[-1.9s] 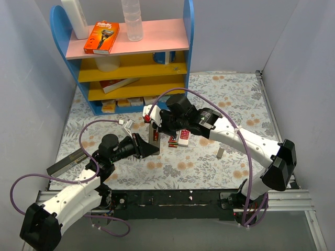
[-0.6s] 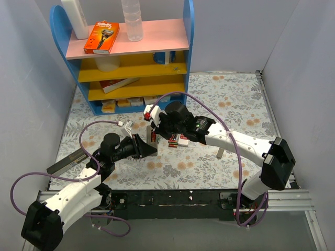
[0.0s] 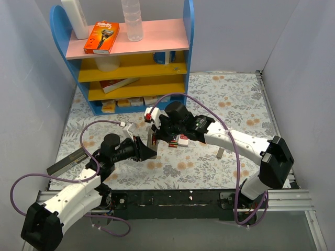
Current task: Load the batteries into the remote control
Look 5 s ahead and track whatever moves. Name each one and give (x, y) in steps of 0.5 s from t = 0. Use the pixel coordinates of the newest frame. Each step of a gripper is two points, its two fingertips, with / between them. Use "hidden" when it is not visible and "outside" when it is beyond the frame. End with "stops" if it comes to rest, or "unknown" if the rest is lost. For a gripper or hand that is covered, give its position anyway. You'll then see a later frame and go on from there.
grey remote control: (152, 143) (152, 139) (151, 138) (149, 139) (146, 140) stops
red battery: (154, 140) (154, 136) (152, 134) (149, 135) (147, 136) (146, 136) stops
robot's left gripper: (155, 152)/(157, 153) (155, 146)/(157, 147) (155, 146)/(157, 147) (153, 145)/(156, 146) (149, 149)/(151, 149) stops
robot's right gripper: (155, 137)/(155, 137) (153, 131)/(159, 126) (154, 129)/(161, 126) (155, 129)/(165, 125) (176, 146)/(180, 141) (177, 149)/(179, 145) (169, 147)/(171, 143) (167, 145)/(169, 142) (169, 148)/(169, 146) (168, 150)/(169, 147) (167, 146)/(168, 142)

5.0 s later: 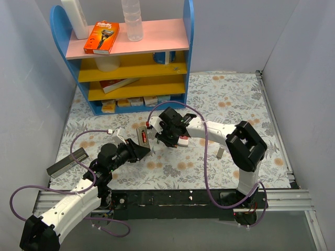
red battery: (173, 146) hidden hidden hidden (177, 156) (177, 156) (177, 156) (177, 156) hidden hidden hidden
robot's right gripper: (167, 146)/(168, 142) (169, 147)/(170, 144) (170, 150)/(170, 147) (175, 160)/(175, 154) (168, 150)/(178, 140) (176, 157)/(183, 158) (172, 156)/(178, 159) (172, 155)/(177, 159) (175, 157)/(178, 159) (183, 160)/(183, 160) (190, 158)/(190, 158)

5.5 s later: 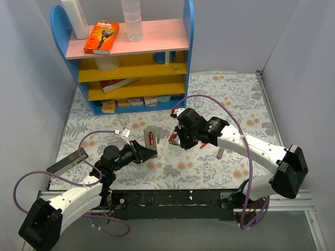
grey remote control: (151, 143) (151, 142) (152, 141) (152, 141) (152, 141) (155, 140) (156, 139) (156, 138) stops
red battery: (151, 139) (152, 138) (153, 138) (153, 138) (154, 138) (156, 136) (157, 135) (157, 134) (156, 133) stops
red battery: (203, 145) (203, 145) (203, 145) (203, 145) (197, 144) (172, 137) (155, 133) (155, 135) (154, 133) stops
robot's left gripper: (154, 151)/(156, 151) (154, 150)/(156, 150) (154, 151)/(156, 151) (154, 151)/(156, 151) (155, 151)/(157, 151) (159, 149)/(161, 149) (160, 147)/(162, 147) (160, 146)/(161, 146) stops
robot's right gripper: (182, 145)/(182, 145) (203, 144)/(210, 143) (199, 141)/(207, 143) (199, 145)/(204, 147) (202, 147)/(202, 147) (178, 135)/(178, 135) (158, 141)/(158, 141) (158, 142)/(158, 142) (156, 138)/(156, 138) (154, 138)/(155, 138) (149, 135)/(158, 134)

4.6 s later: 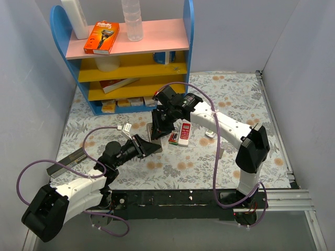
robot's left gripper: (159, 146)/(160, 145) (159, 144)/(160, 143) (159, 142)/(160, 141) (159, 142)/(160, 141) (160, 142)/(160, 141) (160, 142)/(161, 141) (159, 141)/(160, 141) (158, 141)/(159, 139) (156, 140)/(158, 139) (158, 147)/(159, 146) (159, 147)/(161, 147)
robot's right gripper: (152, 137)/(155, 137) (149, 133)/(159, 133) (159, 132)/(162, 127) (159, 135)/(158, 128) (155, 139)/(154, 133) (153, 135)/(153, 133) (152, 133)/(152, 131) (151, 132)/(151, 130) (148, 132)/(148, 131) (149, 136)/(149, 134) (151, 130)/(154, 123)

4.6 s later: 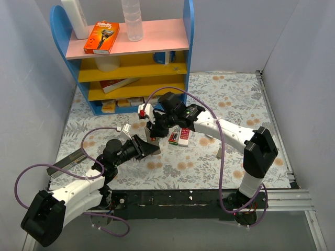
red battery: (153, 135) (156, 136) (158, 136) stops
grey battery cover: (220, 153) (220, 153) (220, 153) (220, 153) (219, 153) (216, 148) (212, 144) stops
robot's right gripper: (150, 136)/(150, 134) (159, 124)/(166, 114) (205, 136)/(221, 137) (218, 153)/(230, 157) (208, 151)/(219, 155) (194, 136)/(205, 136) (203, 144)/(212, 138) (203, 147)/(209, 140) (203, 147)/(206, 141) (204, 144)/(206, 142) (203, 142)/(209, 138)

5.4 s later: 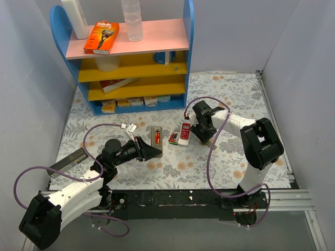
grey remote control: (157, 142) (157, 141) (157, 141) (159, 140) (160, 133) (160, 130) stops
red battery: (158, 138) (158, 137) (159, 136) (160, 136) (161, 129) (161, 126) (161, 125) hidden hidden hidden hidden
red battery: (156, 138) (156, 137) (157, 136) (158, 136) (159, 129) (159, 126) (159, 125) hidden hidden hidden hidden
grey battery cover: (211, 145) (211, 145) (210, 146) (191, 132) (169, 125) (162, 124) (161, 124) (160, 124) stops
robot's left gripper: (160, 151)/(161, 151) (160, 151)/(161, 151) (160, 150)/(162, 151) (162, 149)/(163, 149) (164, 140)/(166, 140) (164, 138)/(166, 138) stops
robot's right gripper: (203, 143)/(208, 138) (204, 143)/(208, 139) (206, 143)/(209, 141) (186, 127)/(189, 126) (165, 117)/(168, 116) (160, 117)/(164, 117) (161, 118)/(164, 117) (159, 119)/(163, 118) (158, 121)/(162, 120) (158, 121)/(162, 121) (154, 124)/(162, 123)

